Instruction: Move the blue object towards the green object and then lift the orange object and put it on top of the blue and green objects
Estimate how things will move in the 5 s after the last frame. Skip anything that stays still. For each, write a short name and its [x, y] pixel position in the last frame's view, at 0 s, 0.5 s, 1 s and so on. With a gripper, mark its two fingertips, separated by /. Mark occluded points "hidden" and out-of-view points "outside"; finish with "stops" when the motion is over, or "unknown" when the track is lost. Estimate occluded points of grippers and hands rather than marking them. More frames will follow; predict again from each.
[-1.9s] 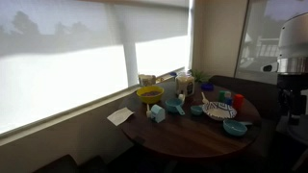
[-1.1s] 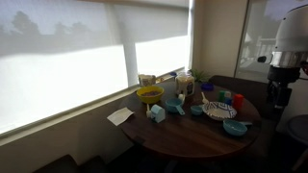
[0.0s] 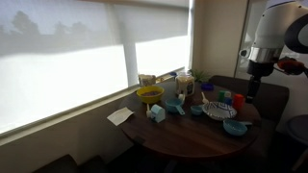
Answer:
blue block: [228, 102] [228, 102] [228, 102] [228, 102] [228, 102] [227, 101] [222, 98] stops
gripper: [250, 94]/[248, 102] [247, 93]/[238, 99] [243, 96]/[232, 100] [240, 97]/[228, 100] [236, 98]/[226, 100] [232, 99]/[227, 99] [230, 98]/[229, 98] [231, 97]/[227, 97] [231, 93]/[220, 95] [228, 95]/[217, 96] [225, 97]/[220, 98]

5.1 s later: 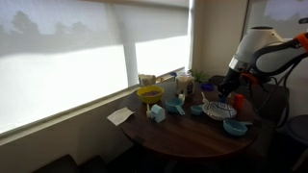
orange cylinder: [238, 101] [238, 101] [238, 101] [238, 101] [238, 101] [238, 101] [238, 101] [238, 101] [239, 97] [237, 93] [234, 89]
gripper: [225, 96]/[220, 97] [227, 95]/[222, 96] [229, 93]/[220, 95] [238, 86]/[224, 89] [250, 87]/[237, 91] [253, 91]/[239, 95] [248, 94]/[237, 97] [245, 95]/[236, 98] [241, 95]/[236, 96] [237, 79]/[233, 80] [236, 78]/[230, 78]

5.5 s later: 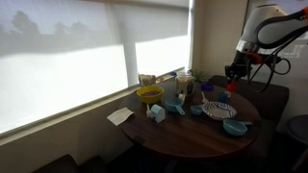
orange cylinder: [232, 86] [230, 86] [227, 87] [226, 88] stops
gripper: [235, 83]/[229, 83] [233, 84]/[227, 84] [230, 84]/[225, 84] [228, 85]/[223, 85] [228, 85]/[223, 85] [228, 85]/[223, 85] [228, 85]/[223, 85] [228, 85]/[223, 85] [230, 84]/[221, 85] [232, 77]/[218, 78] [242, 66]/[227, 66]

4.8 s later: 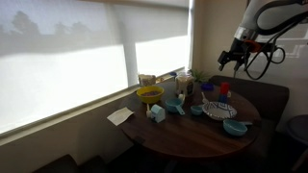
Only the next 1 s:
gripper: [235, 70]/[221, 70] [253, 61]/[237, 61] [263, 60]/[245, 60]

